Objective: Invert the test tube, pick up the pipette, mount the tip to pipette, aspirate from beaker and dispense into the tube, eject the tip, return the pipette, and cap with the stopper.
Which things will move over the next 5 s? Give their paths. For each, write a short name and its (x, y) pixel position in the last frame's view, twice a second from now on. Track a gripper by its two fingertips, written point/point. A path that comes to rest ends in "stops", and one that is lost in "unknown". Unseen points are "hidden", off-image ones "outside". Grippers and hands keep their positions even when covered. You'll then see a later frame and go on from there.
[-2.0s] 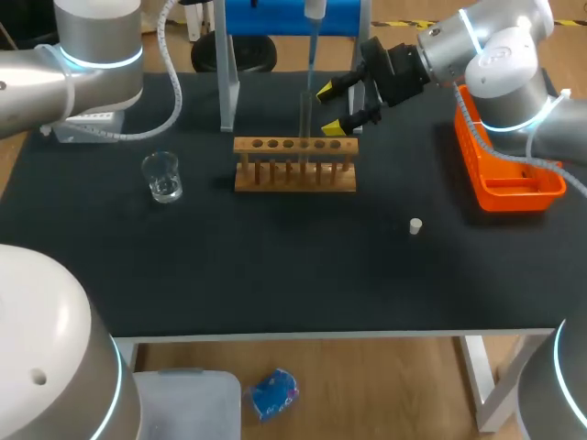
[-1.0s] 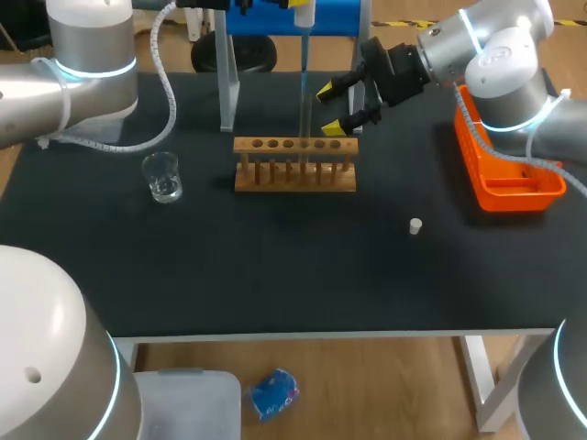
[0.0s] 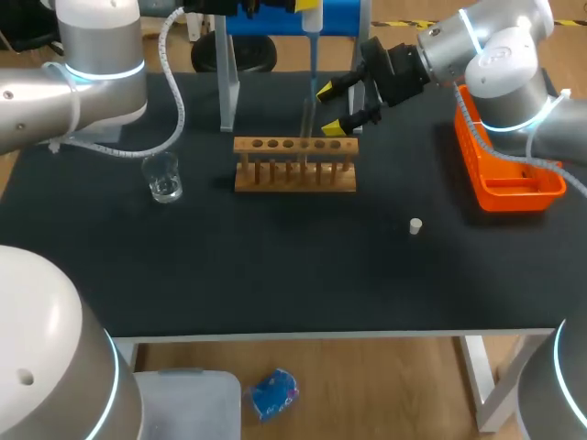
white and blue pipette with tip: (313, 9) (308, 4) (306, 7) (303, 10) (303, 13) (305, 17) (305, 24) (306, 28) stops
robot's left gripper: outside outside outside outside outside/(311, 2) outside/(311, 5) (311, 6)/(312, 13) (311, 11)/(313, 18) stops

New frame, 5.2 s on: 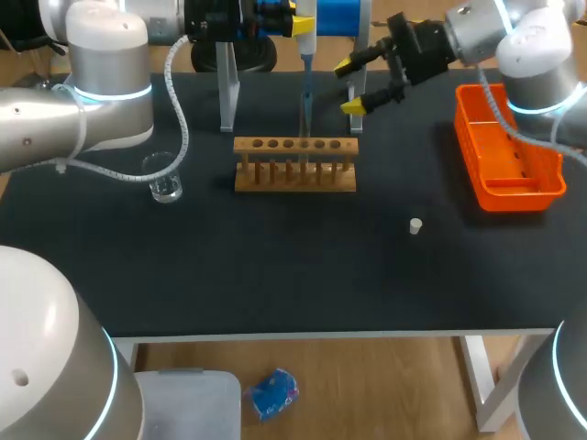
robot's right gripper: (338, 110)/(331, 78) (369, 68)/(360, 33) (375, 34)/outside (374, 19)/outside outside outside outside outside outside outside outside

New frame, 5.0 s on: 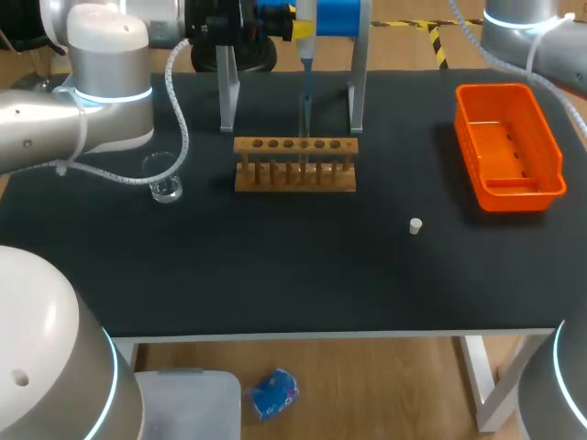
white and blue pipette with tip: (306, 35) (307, 34) (307, 32) (307, 31) (307, 31) (307, 31) (307, 31) (307, 31) (307, 31) (307, 26) (307, 18)
robot's left gripper: (312, 17)/(313, 24) (312, 16)/(313, 23) (312, 15)/(313, 22) (312, 14)/(313, 21) (312, 14)/(313, 21) (312, 14)/(313, 21) (312, 14)/(313, 21) (312, 14)/(313, 21) (312, 14)/(313, 21) (312, 9)/(314, 16) (312, 3)/(314, 10)
robot's right gripper: outside outside outside outside outside (374, 48)/(364, 18) (364, 104)/(356, 73) (348, 131)/(343, 100) stops

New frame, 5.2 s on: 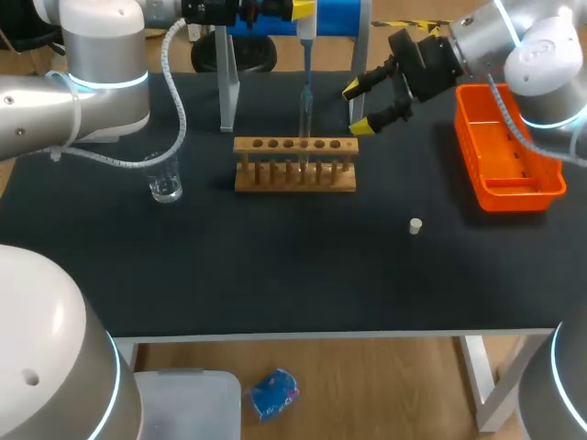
white and blue pipette with tip: (307, 15) (308, 2) (314, 0) (332, 0) (337, 24) (342, 63) (344, 82) (346, 101) (347, 117) (348, 129) (349, 132)
robot's left gripper: outside/(314, 3) outside outside outside outside/(350, 12) (350, 36)/(353, 48) (349, 43)/(353, 55) (349, 77)/(353, 88) (356, 102)/(360, 113) (355, 113)/(359, 124) (354, 113)/(358, 123)
robot's right gripper: (348, 130)/(342, 100) (348, 130)/(342, 100) (348, 130)/(342, 100) (347, 123)/(340, 92) (372, 131)/(359, 93) (384, 157)/(371, 117) (385, 156)/(371, 116) (380, 151)/(367, 112) (359, 152)/(345, 116) (348, 155)/(333, 118) (344, 153)/(332, 124)

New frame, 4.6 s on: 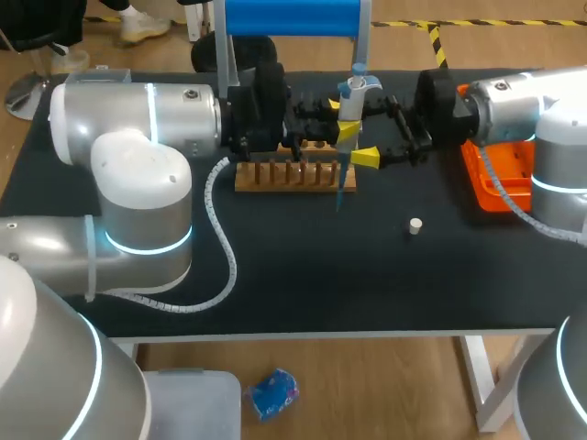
white and blue pipette with tip: (349, 131) (349, 132) (350, 132) (350, 133) (379, 121) (427, 101) (480, 85) (531, 76) (561, 69) (566, 65) (564, 64)
robot's left gripper: (354, 113)/(359, 123) (354, 113)/(359, 124) (356, 114)/(361, 125) (355, 113)/(360, 123) (327, 87)/(350, 116) (324, 90)/(349, 120) (332, 83)/(357, 118) (372, 61)/(395, 98) (402, 49)/(423, 84) (411, 39)/(433, 73) (415, 36)/(437, 70)
robot's right gripper: (347, 155)/(333, 119) (344, 153)/(332, 126) (337, 144)/(333, 133) (336, 144)/(332, 133) (356, 137)/(352, 126) (410, 118)/(405, 107) (465, 96)/(461, 85) (515, 89)/(511, 78) (547, 79)/(544, 69) (550, 75)/(546, 66) (550, 76)/(546, 66)

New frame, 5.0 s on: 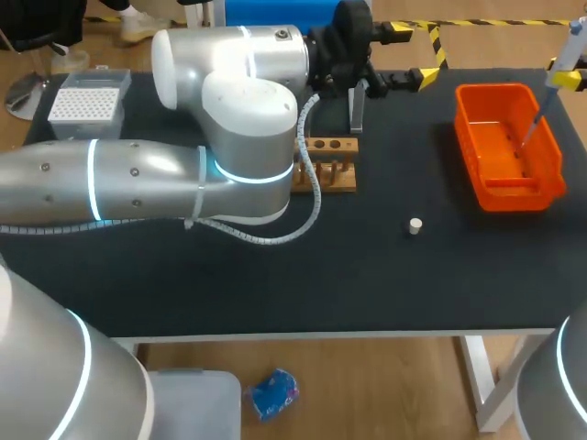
robot's left gripper: (415, 36)/(437, 70) (415, 36)/(437, 70) (416, 33)/(439, 66) (433, 18)/(461, 51) outside/(497, 22) outside/(525, 9) outside/(531, 5) outside outside (573, 1)/(573, 1) (577, 4)/(577, 4)

